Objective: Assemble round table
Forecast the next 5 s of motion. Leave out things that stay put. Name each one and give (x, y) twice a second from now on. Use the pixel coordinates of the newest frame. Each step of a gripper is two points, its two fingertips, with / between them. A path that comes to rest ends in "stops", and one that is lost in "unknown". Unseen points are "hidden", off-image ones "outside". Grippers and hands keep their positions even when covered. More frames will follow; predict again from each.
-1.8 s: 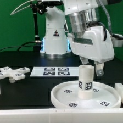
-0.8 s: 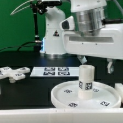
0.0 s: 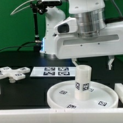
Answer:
white round tabletop: (83, 98) (84, 98) (85, 98) (86, 97) (86, 97) (86, 97) (86, 97) (84, 97) (84, 98) (85, 98) (86, 98)
white cylindrical table leg: (83, 83) (84, 83) (85, 82) (86, 82) (86, 82) (86, 82) (86, 82) (84, 82) (84, 83) (84, 83) (85, 83)
gripper: (83, 70)/(106, 69) (78, 72)/(99, 67) (81, 74)/(97, 65) (83, 75)/(94, 65) (86, 77)/(88, 67) (86, 77)/(83, 68) (84, 76)/(83, 70) (79, 75)/(85, 70) (77, 75)/(88, 70) (77, 73)/(91, 71) (78, 72)/(93, 72)

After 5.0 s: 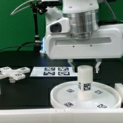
white round tabletop: (86, 98) (86, 98) (86, 98) (86, 98) (86, 98) (86, 98) (86, 98) (86, 98) (85, 98) (75, 98) (72, 98)
white cylindrical table leg: (85, 83) (85, 83) (86, 83) (86, 83) (86, 83) (86, 83) (86, 83) (86, 83) (85, 83) (74, 83) (72, 83)
gripper: (78, 72)/(93, 72) (81, 71)/(93, 73) (84, 71)/(94, 74) (87, 70)/(93, 74) (89, 70)/(92, 75) (88, 67)/(100, 73) (89, 67)/(102, 73) (83, 67)/(102, 71) (76, 68)/(96, 70) (51, 69)/(69, 69) (47, 70)/(68, 69)

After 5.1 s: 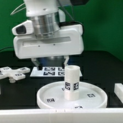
gripper: (44, 70)/(64, 69) (38, 70)/(59, 69) (34, 74)/(54, 70) (29, 75)/(49, 70) (14, 68)/(34, 66) (4, 66)/(24, 65) outside/(17, 65) outside/(17, 67) outside/(16, 68) (2, 71)/(20, 71) (3, 72)/(21, 72)

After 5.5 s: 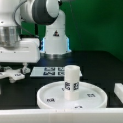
white cross-shaped table base: (12, 74) (12, 74) (23, 72) (44, 68) (55, 61) (61, 56) (66, 53) (71, 53) (74, 56) (72, 57) (71, 59)
gripper: (3, 73)/(21, 74) (5, 74)/(20, 74) (13, 73)/(25, 73) (35, 68)/(48, 68) (38, 66)/(51, 66) (56, 57)/(70, 57) (59, 51)/(74, 51) (63, 51)/(79, 50) (66, 55)/(83, 55) (65, 56)/(81, 56) (64, 58)/(80, 58)

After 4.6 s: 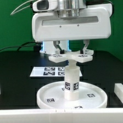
white round tabletop: (72, 98) (72, 98) (71, 97) (71, 97) stops
white cylindrical table leg: (72, 83) (72, 83) (71, 82) (70, 82) stops
white cross-shaped table base: (72, 57) (71, 60) (70, 64) (69, 65) (69, 65) (69, 65) (69, 65) stops
gripper: (64, 56)/(80, 56) (64, 59)/(80, 58) (63, 63)/(79, 63) (62, 64)/(78, 63) (62, 64)/(78, 63) (62, 64)/(77, 64) (63, 63)/(75, 65) (67, 63)/(71, 65) (69, 63)/(69, 66) (73, 62)/(68, 67) (79, 51)/(77, 55)

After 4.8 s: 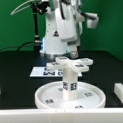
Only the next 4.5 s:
gripper: (77, 52)/(75, 57) (77, 52)/(79, 55) (75, 52)/(87, 54) (68, 53)/(90, 52) (64, 54)/(88, 51) (64, 56)/(85, 52) (64, 56)/(80, 52) (67, 60)/(75, 56) (66, 66)/(74, 60) (65, 69)/(73, 63)

